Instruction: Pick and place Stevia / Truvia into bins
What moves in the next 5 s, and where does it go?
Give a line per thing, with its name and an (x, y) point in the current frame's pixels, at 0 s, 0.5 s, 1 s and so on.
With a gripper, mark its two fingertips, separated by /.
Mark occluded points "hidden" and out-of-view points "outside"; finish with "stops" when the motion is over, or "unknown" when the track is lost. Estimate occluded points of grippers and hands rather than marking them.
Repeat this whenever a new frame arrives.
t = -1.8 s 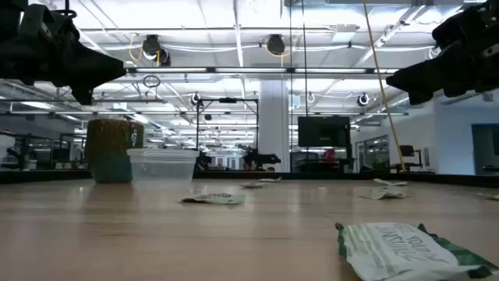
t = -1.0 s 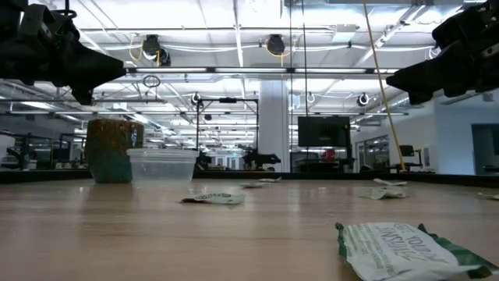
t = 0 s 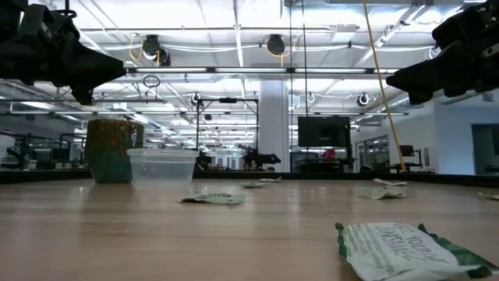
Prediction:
small sweetener packet: (390, 183) (390, 183) (390, 183) (390, 183) (390, 183) (390, 183) (390, 183) (390, 183) (390, 183) (385, 183) (362, 168)
robot's left gripper: (125, 71)/(122, 64) (125, 71)/(122, 64) (125, 71)/(122, 64) (126, 71)/(123, 66) (126, 71)/(123, 65) (127, 57)/(126, 51) (129, 19)/(129, 12) (157, 30)/(162, 26) (173, 37)/(178, 33) (175, 39)/(180, 35) (176, 46)/(180, 42)
robot's right gripper: (399, 94)/(392, 98) (399, 94)/(392, 98) (399, 94)/(392, 98) (399, 94)/(392, 98) (395, 72)/(389, 78) (375, 61)/(374, 66) (362, 120)/(369, 119) (383, 160)/(393, 159) (384, 175)/(394, 175) (385, 184)/(393, 184) (355, 161)/(355, 162)

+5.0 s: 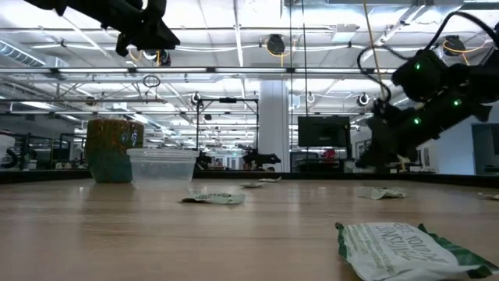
small sweetener packet: (362, 168) (284, 84) (202, 108) (185, 123) (170, 151) (162, 182) stops
robot's left gripper: (176, 46)/(180, 42) (175, 49)/(180, 45) (175, 50)/(180, 46) (175, 51)/(179, 48) (175, 52)/(179, 48) (175, 52)/(179, 48) (214, 87)/(218, 83) (265, 129)/(269, 128) (283, 155)/(293, 155) (272, 163)/(280, 166) (272, 136)/(281, 135)
robot's right gripper: (355, 161)/(355, 162) (277, 77)/(277, 77) (203, 103)/(203, 103) (184, 118)/(184, 118) (179, 123)/(180, 124) (180, 89)/(185, 92) (278, 29)/(278, 32) (341, 54)/(341, 58) (344, 69)/(344, 73) stops

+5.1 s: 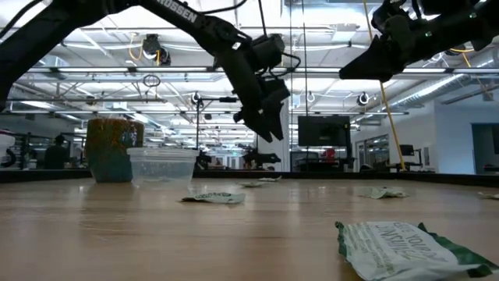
small sweetener packet: (270, 180) (270, 180) (270, 180) (270, 180) (264, 173) (235, 142) (205, 111) (181, 93) (176, 126) (172, 159) (169, 180)
robot's left gripper: (272, 142)/(281, 140) (262, 162)/(274, 160) (252, 96)/(260, 92) (207, 9)/outside (197, 12)/(204, 4) (195, 12)/(202, 3) (177, 19)/(184, 12) (182, 16)/(190, 11) (182, 16)/(191, 10) (188, 13)/(194, 3) (205, 55)/(207, 45)
robot's right gripper: (342, 71)/(343, 74) (339, 63)/(339, 66) (326, 104)/(328, 106) (286, 152)/(290, 153) (276, 179)/(281, 179) (277, 174)/(277, 174) (242, 109)/(242, 109) (190, 100)/(190, 100) (184, 136)/(185, 136) (188, 111)/(192, 112) (288, 52)/(288, 57)

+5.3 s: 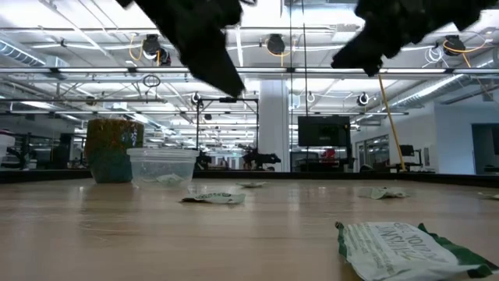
pale green sweetener packet: (252, 185) (252, 185) (254, 184) (253, 163) (213, 100) (66, 17) hidden hidden hidden hidden hidden
robot's left gripper: (242, 98)/(245, 94) (246, 173)/(255, 177) (249, 184)/(254, 186) (252, 189)/(253, 189) (235, 80)/(235, 80) outside outside outside (113, 63)/(112, 53) (196, 135)/(194, 132) (205, 181)/(200, 178)
robot's right gripper: (336, 58)/(335, 64) (345, 62)/(344, 68) (345, 64)/(344, 69) (342, 50)/(340, 56) (342, 51)/(340, 57) (343, 54)/(341, 59) (336, 41)/(336, 46) (337, 47)/(336, 52) (338, 51)/(337, 56) (341, 61)/(341, 66) (342, 65)/(341, 70)

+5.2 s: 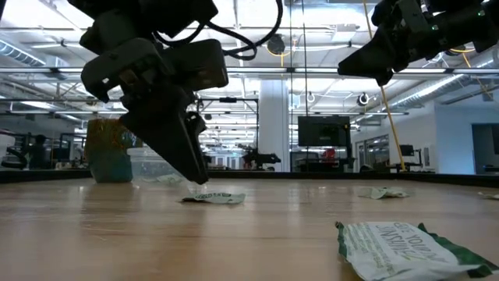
green-lettered sweetener packet: (214, 198) (213, 194) (123, 98) hidden hidden hidden hidden hidden hidden hidden hidden
pale green sweetener packet: (384, 193) (384, 193) (384, 193) (384, 193) (384, 193) (384, 193) (384, 193) (384, 193) (377, 185) (344, 146) (311, 108)
robot's left gripper: (204, 182)/(196, 178) (199, 197)/(196, 197) (130, 112)/(129, 111) outside outside outside (30, 90)/(27, 80) (150, 35)/(150, 29) (150, 34)/(150, 29) (151, 34)/(151, 29) (183, 52)/(187, 48)
robot's right gripper: (341, 64)/(341, 69) (340, 60)/(339, 64) (339, 57)/(338, 62) (342, 65)/(341, 69) (342, 65)/(341, 69) (345, 71)/(344, 75) (369, 118)/(365, 121) (378, 138)/(369, 142) (386, 182)/(371, 183) (374, 189)/(368, 189) (327, 121)/(327, 121)

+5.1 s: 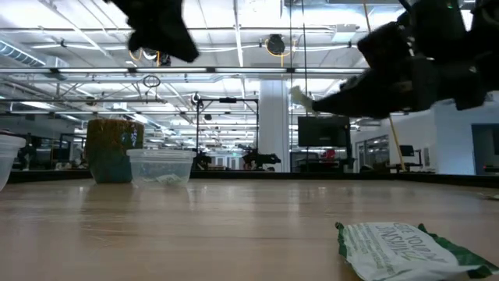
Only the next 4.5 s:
pale green sweetener packet: (304, 100) (269, 87) (267, 86) (265, 85) (265, 86) (259, 95) (115, 98) hidden hidden hidden
robot's left gripper: (195, 61)/(200, 57) (247, 73)/(252, 66) (261, 73)/(266, 67) (262, 83)/(267, 77) (266, 79)/(266, 78) (262, 86)/(262, 86) (169, 95)/(169, 95) outside outside outside
robot's right gripper: (313, 106)/(313, 106) (282, 90)/(282, 90) (280, 87)/(280, 87) (279, 84)/(279, 84) (279, 84)/(279, 84) (278, 83)/(279, 83) (278, 91)/(280, 89) (278, 90)/(280, 88) (279, 91)/(280, 89) (287, 108)/(284, 106)

